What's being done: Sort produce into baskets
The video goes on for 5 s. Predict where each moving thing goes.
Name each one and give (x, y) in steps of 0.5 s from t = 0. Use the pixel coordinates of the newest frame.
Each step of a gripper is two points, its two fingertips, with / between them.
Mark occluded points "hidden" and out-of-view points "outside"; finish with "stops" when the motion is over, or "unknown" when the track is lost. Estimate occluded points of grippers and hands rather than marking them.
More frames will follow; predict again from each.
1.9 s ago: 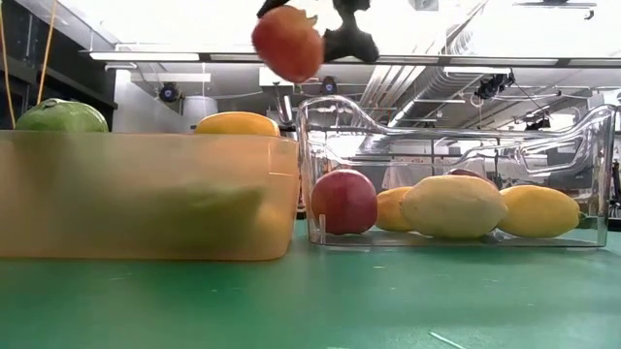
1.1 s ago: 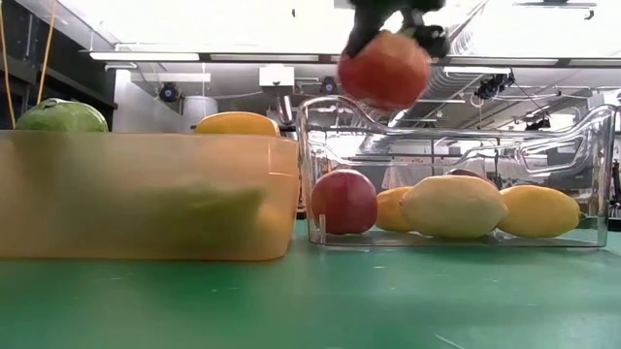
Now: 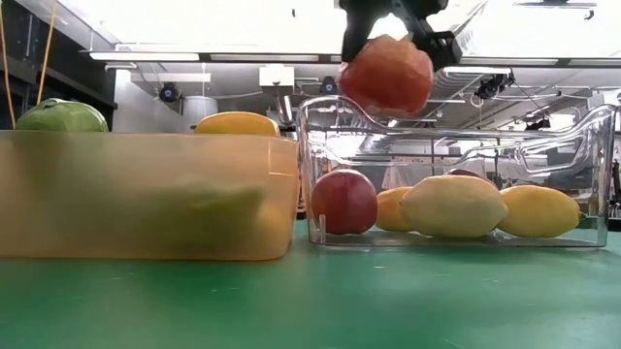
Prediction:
red-yellow tomato with green stem: (386, 77) (377, 173) (377, 192) stops
robot's left gripper: outside outside outside (219, 13)/outside (214, 18)/outside (220, 30)/outside (217, 24)/outside (212, 3)/outside outside (208, 2)/outside (208, 5)/outside
robot's right gripper: (350, 62)/(392, 104) (419, 75)/(449, 100) (538, 89)/(572, 106) (580, 12)/(607, 72) outside/(574, 32) outside outside outside outside outside/(503, 8) outside/(485, 33)

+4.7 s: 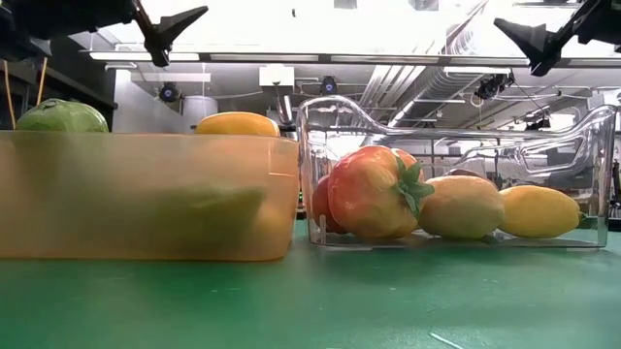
light green cabbage: (64, 153) (64, 153) (64, 153) (64, 153) (64, 153) (64, 153) (64, 153) (73, 150) (62, 180) (49, 211) (49, 211)
rounded orange vegetable: (237, 145) (237, 145) (237, 145) (237, 145) (237, 145) (237, 145) (237, 145) (234, 136) (227, 146) (220, 160) (222, 162)
long dark green vegetable: (198, 219) (198, 219) (198, 219) (198, 219) (198, 219) (198, 219) (198, 219) (192, 205) (160, 212) (130, 222) (130, 222)
robot's left gripper: (208, 5)/outside (208, 5)/outside (208, 5)/outside (208, 5)/outside (208, 5)/outside outside (192, 46)/outside (171, 168)/(159, 133) (188, 129)/(169, 96) (182, 122)/(160, 86) (163, 71)/(129, 23)
robot's right gripper: outside/(495, 19) outside/(484, 32) outside/(484, 37) outside/(482, 44) (507, 20)/(476, 66) (511, 54)/(483, 113) stops

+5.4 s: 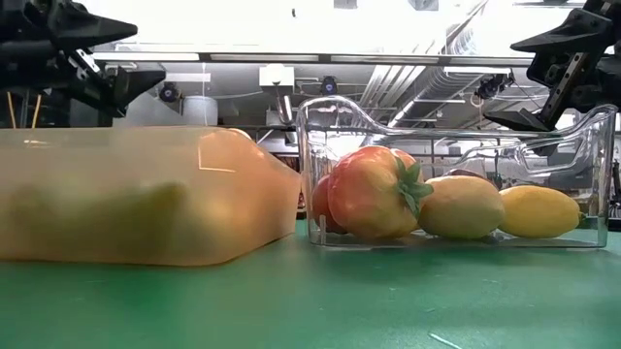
robot's left gripper: (165, 74)/(137, 31) (160, 81)/(121, 52) stops
robot's right gripper: (510, 52)/(485, 116) (510, 52)/(485, 116) (510, 52)/(485, 116) (510, 52)/(485, 116) (506, 56)/(482, 116) (513, 57)/(479, 104) (513, 63)/(478, 99) stops

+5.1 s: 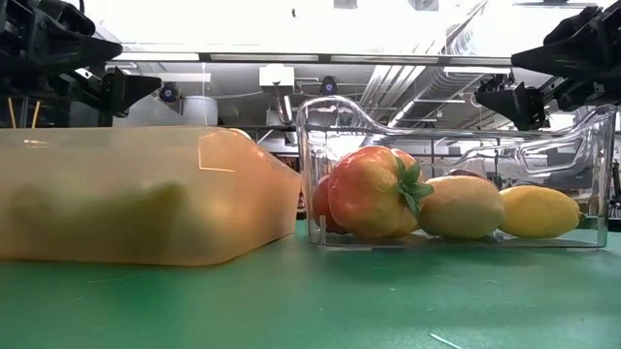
robot's right gripper: (510, 63)/(477, 99) (510, 63)/(477, 99) (510, 63)/(477, 99) (510, 63)/(477, 99) (510, 63)/(477, 99) (509, 64)/(476, 100) (503, 72)/(474, 95) (509, 79)/(482, 86) (493, 87)/(485, 90) stops

